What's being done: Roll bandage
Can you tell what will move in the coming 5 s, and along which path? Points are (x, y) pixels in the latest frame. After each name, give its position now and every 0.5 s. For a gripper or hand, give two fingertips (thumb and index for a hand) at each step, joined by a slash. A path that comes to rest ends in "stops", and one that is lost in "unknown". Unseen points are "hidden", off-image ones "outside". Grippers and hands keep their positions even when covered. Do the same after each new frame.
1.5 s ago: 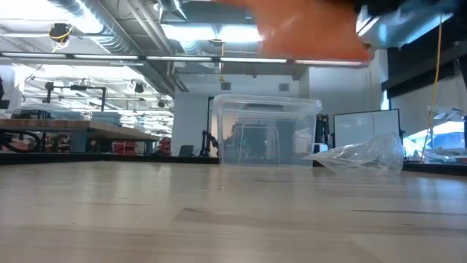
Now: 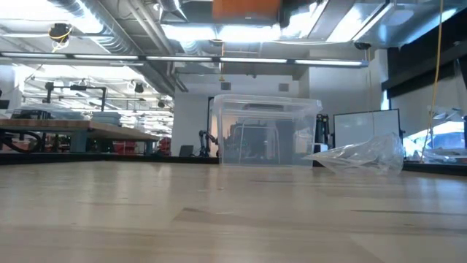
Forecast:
orange bandage: (247, 4) (246, 33) (246, 62) (245, 91) (246, 86) (250, 64) (254, 54) (264, 43) (280, 28) (278, 30) (265, 42)
robot's left gripper: outside outside (219, 75)/(219, 75) (221, 79)/(221, 79) (226, 66)/(226, 66) outside outside outside outside outside outside
robot's right gripper: (235, 14)/(235, 14) (243, 86)/(244, 89) (250, 108)/(256, 121) (245, 81)/(255, 99) (267, 56)/(269, 82) (309, 38)/(299, 59) (288, 40)/(282, 55) (256, 28)/(257, 29) outside (273, 24)/(273, 24) (258, 48)/(258, 49)

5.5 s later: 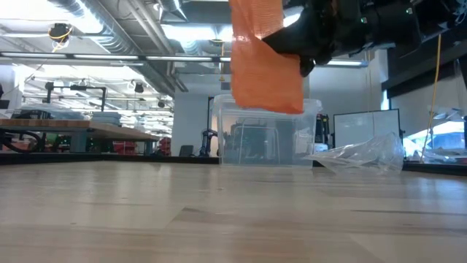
orange bandage: (264, 42) (228, 35) (230, 33) (231, 33) (263, 15) (248, 2) (253, 11) (259, 19) (263, 31) (266, 56) (268, 39)
robot's left gripper: outside outside outside outside outside outside outside outside (231, 27)/(231, 27) (235, 53)/(235, 52) outside
robot's right gripper: (255, 49)/(254, 58) (244, 11)/(241, 26) (243, 56)/(243, 63) (231, 60)/(231, 62) (269, 10)/(269, 10) outside outside (251, 20)/(251, 20) (251, 42)/(254, 60) (260, 46)/(263, 72) (327, 28)/(314, 45)

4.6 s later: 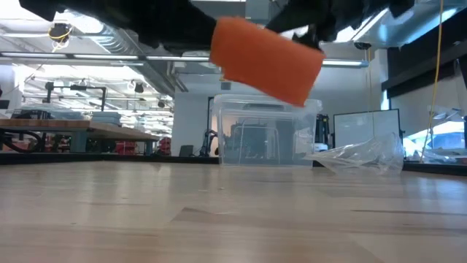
orange bandage: (266, 61) (269, 33) (271, 5) (267, 6) hidden (260, 7) (263, 10) (267, 13) (269, 12) (263, 7) (257, 8)
passer-by's hand: outside outside outside (162, 117)/(162, 126) (234, 115)/(232, 122) (319, 124)/(317, 132) outside outside outside outside outside
robot's left gripper: (239, 43)/(239, 43) outside outside outside outside outside outside outside outside outside outside
robot's right gripper: (263, 33)/(266, 60) (326, 18)/(311, 38) (312, 13)/(301, 27) (290, 6)/(287, 11) outside outside outside (264, 16)/(264, 16) (273, 33)/(273, 33) (272, 11)/(272, 12) (280, 10)/(280, 11)

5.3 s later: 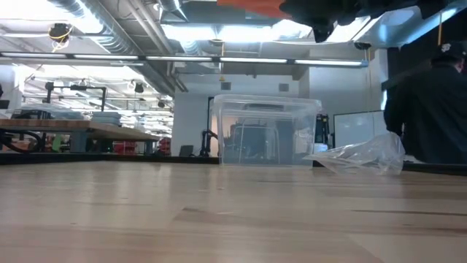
orange bandage: (255, 5) (251, 6) (249, 7) (250, 6) (249, 6) (250, 6) (249, 6) (256, 5) (264, 4) (269, 3) (273, 2)
robot's right gripper: (279, 11)/(277, 15) (284, 28)/(282, 35) (292, 20)/(288, 31) (274, 7)/(270, 19) (265, 11)/(263, 18) (267, 1)/(264, 15) (266, 17)/(265, 18) outside outside (284, 22)/(281, 33) (257, 13)/(256, 28)

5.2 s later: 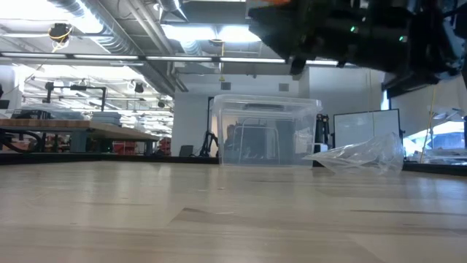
orange bandage: (276, 1) hidden hidden hidden hidden hidden hidden (268, 2) (255, 16) (245, 43) (241, 85)
robot's left gripper: outside outside outside outside outside outside outside outside outside (221, 27)/(221, 27) (229, 69)/(229, 69)
robot's right gripper: (249, 16)/(249, 30) outside/(242, 14) outside/(243, 6) outside outside outside outside outside outside (227, 27)/(229, 40) (229, 57)/(230, 66)

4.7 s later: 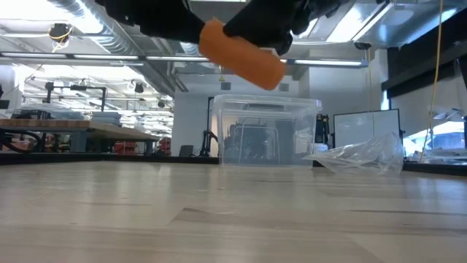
orange bandage: (242, 56) (240, 105) (236, 146) (234, 148) (230, 149) (224, 153) (224, 154) (222, 157) (218, 156) (216, 155) (213, 156)
small white scrap: hidden hidden (137, 165) (45, 230) stops
robot's left gripper: (223, 40)/(223, 40) (230, 99)/(229, 99) (228, 123)/(228, 123) (226, 128)/(226, 128) (220, 134)/(220, 134) (214, 144)/(214, 144) (209, 151)/(209, 151) (207, 155)/(207, 157) (204, 136)/(206, 137) (197, 149)/(199, 148) (187, 159)/(187, 159)
robot's right gripper: (224, 38)/(226, 49) (234, 89)/(233, 96) (234, 102)/(234, 107) (263, 94)/(260, 99) (264, 126)/(263, 127) (232, 166)/(236, 162) (242, 189)/(243, 184) (244, 190)/(245, 185) (244, 191)/(245, 187) (241, 188)/(243, 184) (240, 186)/(242, 182)

